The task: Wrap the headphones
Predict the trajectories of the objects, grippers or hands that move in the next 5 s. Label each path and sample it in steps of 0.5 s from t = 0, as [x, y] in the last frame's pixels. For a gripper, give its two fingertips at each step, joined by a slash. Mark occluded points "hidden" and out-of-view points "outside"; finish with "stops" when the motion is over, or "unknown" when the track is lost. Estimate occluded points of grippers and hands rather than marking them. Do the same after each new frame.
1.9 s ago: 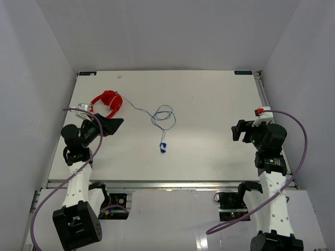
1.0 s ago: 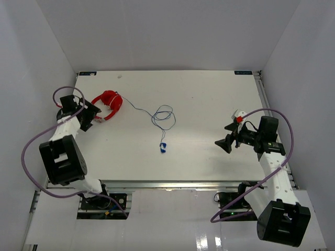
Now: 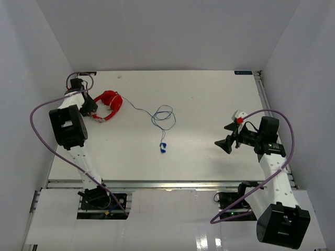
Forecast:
red headphones: [107, 105] [110, 104] [141, 83] [157, 51] [158, 49] [162, 63] [161, 67] [162, 68] [160, 64] [155, 66] [150, 87]
blue headphone cable: [158, 118] [158, 118] [163, 116] [170, 111] [172, 112] [171, 116] [172, 116] [173, 116] [173, 115] [174, 116] [176, 120]
robot's left gripper: [90, 116]/[96, 111] [95, 116]/[97, 114] [108, 99]/[108, 99] [133, 48]/[133, 48] [124, 40]/[124, 40] [138, 66]/[138, 66] [137, 70]/[137, 70] [139, 71]/[139, 71] [138, 66]/[138, 66] [129, 67]/[129, 67] [126, 90]/[126, 90]
robot's right gripper: [215, 142]/[224, 127] [215, 141]/[224, 127] [216, 142]/[225, 127] [217, 138]/[227, 122] [214, 129]/[221, 111] [186, 121]/[187, 102] [180, 112]/[185, 94] [170, 122]/[172, 107] [171, 123]/[171, 118] [174, 115]/[174, 115] [216, 113]/[216, 113]

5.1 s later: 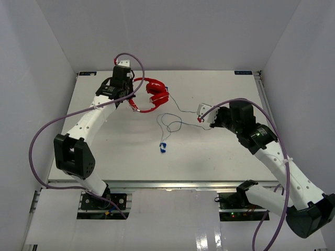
red headphones: [150, 94] [166, 99] [171, 116] [174, 127] [180, 130] [185, 130] [185, 131] [185, 130] [188, 113] [192, 97] [190, 78]
blue headphone cable: [176, 121] [175, 123] [175, 125] [177, 128] [182, 126] [183, 123] [184, 122] [185, 121] [181, 119] [180, 113] [178, 107]
robot's left gripper: [129, 93]/[129, 93] [145, 95]/[145, 95] [155, 112]/[155, 112] [160, 112]/[160, 112] [167, 118]/[167, 118] [172, 118]/[172, 118] [174, 117]/[174, 117] [174, 117]/[174, 117] [172, 102]/[172, 102] [174, 89]/[174, 89] [169, 76]/[169, 76]
robot's right gripper: [216, 111]/[216, 110] [188, 120]/[188, 120] [186, 102]/[186, 101] [184, 102]/[184, 101] [192, 94]/[192, 94] [196, 92]/[196, 91] [199, 93]/[199, 93] [202, 93]/[202, 92] [190, 108]/[191, 107] [182, 109]/[183, 103] [179, 119]/[179, 112]

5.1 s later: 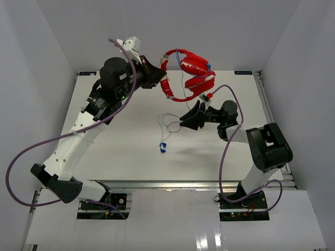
red headphones: [189, 74] [168, 52] [161, 69] [168, 105] [172, 120] [181, 113] [190, 94] [193, 72] [177, 54] [152, 83] [167, 123]
blue headphone cable: [177, 106] [172, 102] [170, 110] [176, 120] [178, 123] [179, 118] [179, 108] [181, 94] [175, 84] [159, 101] [173, 122]
robot's left gripper: [165, 71]/[165, 71] [141, 55]/[141, 55] [134, 69]/[134, 69] [147, 98]/[147, 98] [157, 107]/[157, 107] [164, 106]/[164, 106] [173, 81]/[173, 81] [173, 69]/[173, 69] [152, 53]/[152, 53] [127, 85]/[127, 85] [149, 115]/[149, 115]
robot's right gripper: [179, 124]/[179, 119] [174, 131]/[174, 131] [177, 119]/[177, 119] [188, 97]/[188, 97] [191, 94]/[191, 94] [183, 106]/[183, 105] [178, 115]/[178, 114] [174, 120]/[174, 118] [174, 133]/[174, 133] [179, 127]/[179, 127] [182, 101]/[182, 101]

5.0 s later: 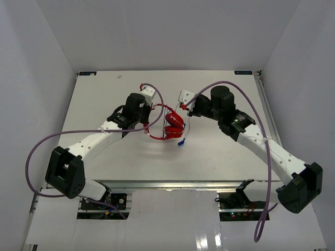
red headphones: [166, 123] [173, 126] [185, 105] [190, 85] [182, 70] [171, 76] [171, 119] [175, 136] [172, 133] [170, 129] [167, 120]
blue headphone cable: [173, 122] [178, 124] [182, 107] [185, 93] [179, 81] [170, 87] [173, 121] [173, 139] [171, 134] [169, 129] [167, 120]
robot's left gripper: [147, 113]/[147, 113] [156, 112]/[156, 112] [166, 93]/[166, 93] [172, 75]/[172, 75] [159, 63]/[159, 63] [146, 77]/[146, 77] [154, 111]/[154, 111] [164, 123]/[164, 123] [163, 123]/[163, 123] [154, 120]/[154, 120] [147, 118]/[153, 118]
robot's right gripper: [182, 102]/[182, 101] [189, 101]/[190, 101] [181, 116]/[181, 114] [177, 119]/[177, 116] [178, 124]/[178, 124] [172, 126]/[172, 125] [185, 113]/[185, 113] [183, 116]/[183, 115] [187, 121]/[188, 115] [193, 123]/[198, 110] [198, 129]/[206, 114]

